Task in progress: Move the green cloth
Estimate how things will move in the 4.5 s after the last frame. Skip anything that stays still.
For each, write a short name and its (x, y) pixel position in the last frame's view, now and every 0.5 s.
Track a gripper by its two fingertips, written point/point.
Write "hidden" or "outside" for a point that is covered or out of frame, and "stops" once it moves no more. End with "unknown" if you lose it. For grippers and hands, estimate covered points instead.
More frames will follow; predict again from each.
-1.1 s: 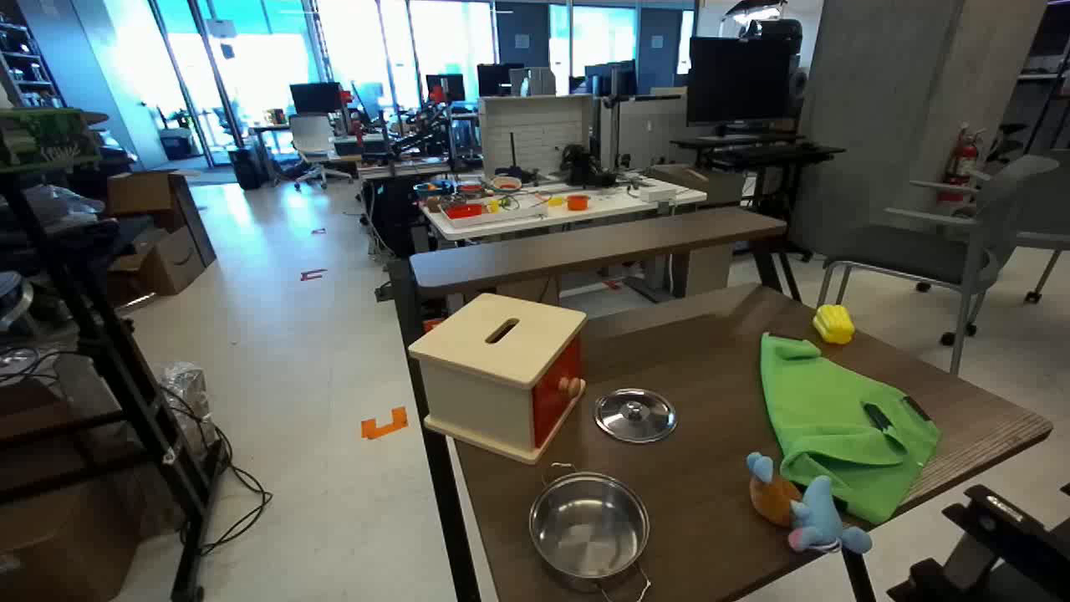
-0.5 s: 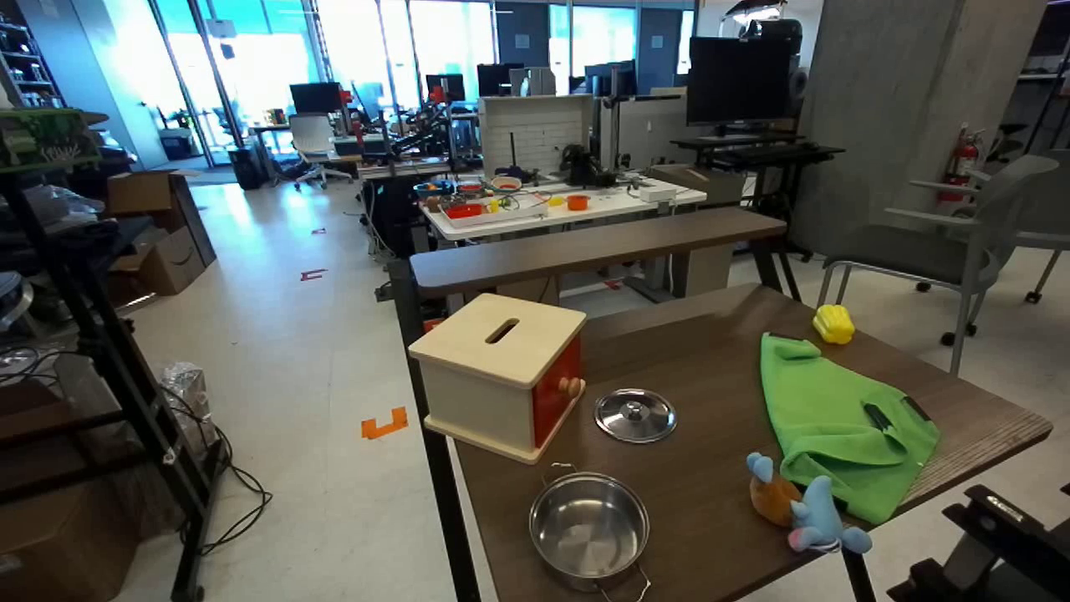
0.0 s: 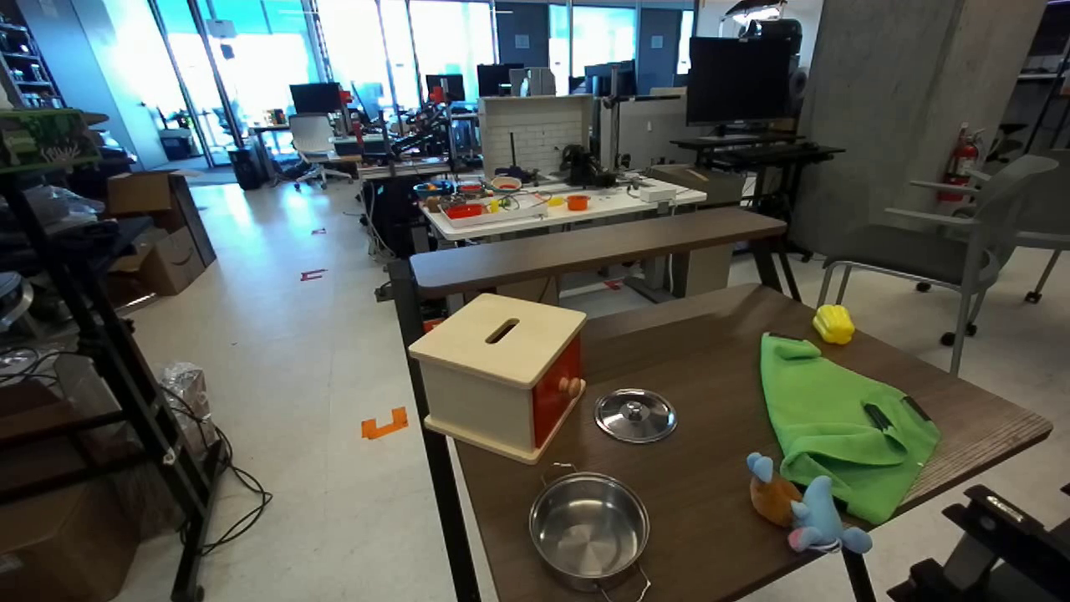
green cloth: (841, 425) (841, 425) (841, 425) (841, 425) (840, 425) (819, 412) (775, 388) (741, 372) (728, 365) (724, 363)
gripper: outside outside/(946, 187) (961, 301)/(864, 294) (894, 373)/(810, 361) (872, 408)/(791, 394) (849, 398)/(772, 385) (807, 377)/(737, 365) (764, 356)/(701, 344) (754, 352)/(693, 341) (747, 341)/(685, 330)

